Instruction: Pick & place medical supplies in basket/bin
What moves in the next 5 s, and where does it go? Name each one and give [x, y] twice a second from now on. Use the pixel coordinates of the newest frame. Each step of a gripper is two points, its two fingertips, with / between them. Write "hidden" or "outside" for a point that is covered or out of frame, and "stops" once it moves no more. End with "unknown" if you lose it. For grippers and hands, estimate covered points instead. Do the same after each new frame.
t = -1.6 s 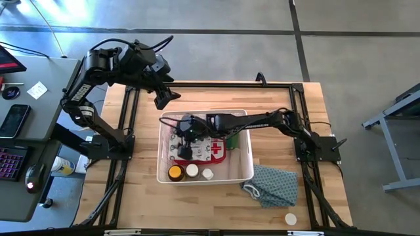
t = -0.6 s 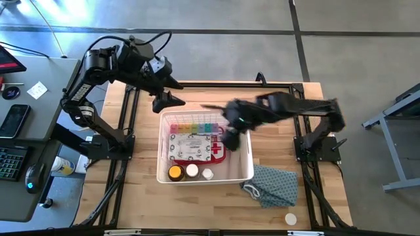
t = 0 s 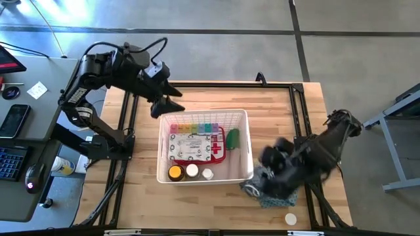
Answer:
orange pill bottle with white cap: [290, 218] [290, 218] [290, 218] [290, 218] [290, 218] [290, 218] [290, 218] [289, 218] [272, 213] [271, 216] [276, 220]
robot's left gripper: [182, 95]/[186, 109] [189, 101]/[191, 117] [196, 106]/[200, 121] [202, 114]/[206, 130] [203, 116]/[206, 133] [198, 118]/[201, 135] [195, 120]/[198, 137] [195, 120]/[198, 137] [195, 119]/[198, 137] [195, 119]/[198, 137] [191, 121]/[195, 138]
robot's right gripper: [256, 171]/[263, 157] [280, 230]/[285, 219] [294, 233]/[299, 220] [291, 222]/[298, 207] [289, 227]/[296, 211] [286, 225]/[295, 210] [288, 226]/[297, 215] [291, 233]/[295, 226] [283, 225]/[284, 223] [275, 220]/[278, 213] [275, 225]/[276, 210]

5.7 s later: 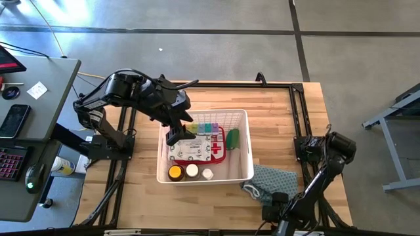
orange pill bottle with white cap: [276, 225] hidden hidden [257, 180] [238, 155] [234, 147] stops
robot's left gripper: [192, 121]/[196, 138] [193, 120]/[196, 137] [193, 120]/[197, 137] [212, 123]/[203, 143] [218, 135]/[217, 151] [225, 143]/[227, 158] [228, 135]/[229, 153] [229, 129]/[232, 146] [232, 140]/[235, 155] [235, 139]/[238, 155] [231, 146]/[232, 155]
robot's right gripper: [272, 228]/[273, 214] [276, 224]/[277, 214] [268, 220]/[270, 212] [255, 189]/[256, 182] [236, 164]/[237, 157] [231, 152]/[232, 146] stops

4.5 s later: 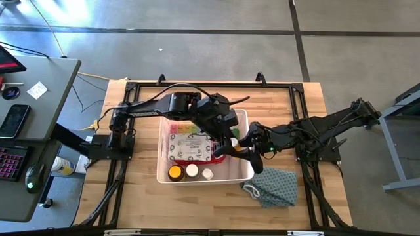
robot's left gripper: [235, 139]/[238, 155] [231, 146]/[232, 155] [232, 147]/[233, 157] [228, 151]/[229, 160] [228, 149]/[229, 158] [225, 148]/[225, 158] [219, 140]/[219, 151] [231, 140]/[232, 152] [234, 135]/[237, 151] stops

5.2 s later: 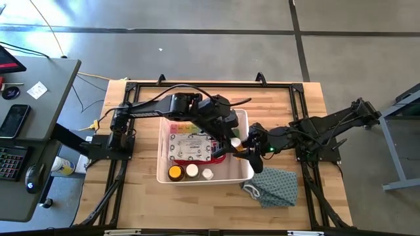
orange pill bottle with white cap: [236, 146] [236, 145] [236, 146] [236, 147] [235, 148] [230, 146] [211, 147] [209, 156] hidden hidden hidden
robot's left gripper: [236, 138]/[237, 153] [234, 142]/[235, 154] [235, 142]/[237, 153] [235, 143]/[237, 154] [232, 145]/[234, 155] [224, 140]/[226, 149] [207, 138]/[207, 148] [204, 146]/[204, 158] [214, 157]/[213, 169] [218, 159]/[217, 170] [222, 156]/[220, 167]
robot's right gripper: [233, 154]/[234, 148] [233, 155]/[234, 148] [233, 156]/[234, 149] [233, 156]/[234, 149] [232, 156]/[234, 149] [233, 157]/[234, 149] [234, 158]/[235, 150] [234, 158]/[236, 150] [262, 163]/[265, 157] [272, 156]/[275, 152] [271, 156]/[275, 152]

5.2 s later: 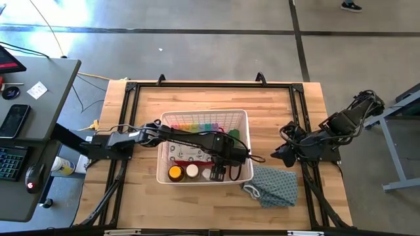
robot's left gripper: [221, 157]/[219, 168] [220, 158]/[219, 170] [220, 158]/[218, 173] [222, 155]/[220, 170] [218, 145]/[219, 159] [200, 126]/[204, 138] [175, 105]/[177, 109] [160, 115]/[161, 116] [139, 109]/[139, 110] [142, 118]/[142, 118] [149, 129]/[148, 129]
robot's right gripper: [271, 156]/[275, 151] [272, 156]/[276, 151] [272, 156]/[275, 151] [271, 156]/[275, 152] [266, 154]/[268, 149] [244, 152]/[248, 145] [253, 132]/[254, 128] [274, 110]/[274, 110] [283, 96]/[283, 96] [290, 85]/[290, 85] [289, 83]/[289, 83]

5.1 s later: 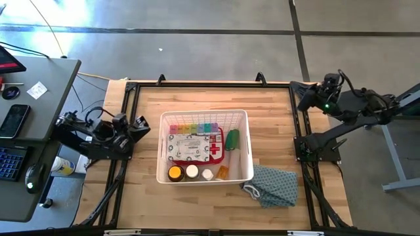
robot's left gripper: [150, 130]/[149, 130] [156, 121]/[155, 121] [159, 136]/[158, 138] [164, 131]/[164, 132] stops
robot's right gripper: [289, 83]/[290, 83] [290, 86]/[290, 86] [288, 102]/[288, 102] [283, 113]/[283, 113] [286, 101]/[286, 101] [292, 96]/[292, 96] [284, 111]/[284, 111] [279, 121]/[279, 121] [269, 130]/[269, 130] stops

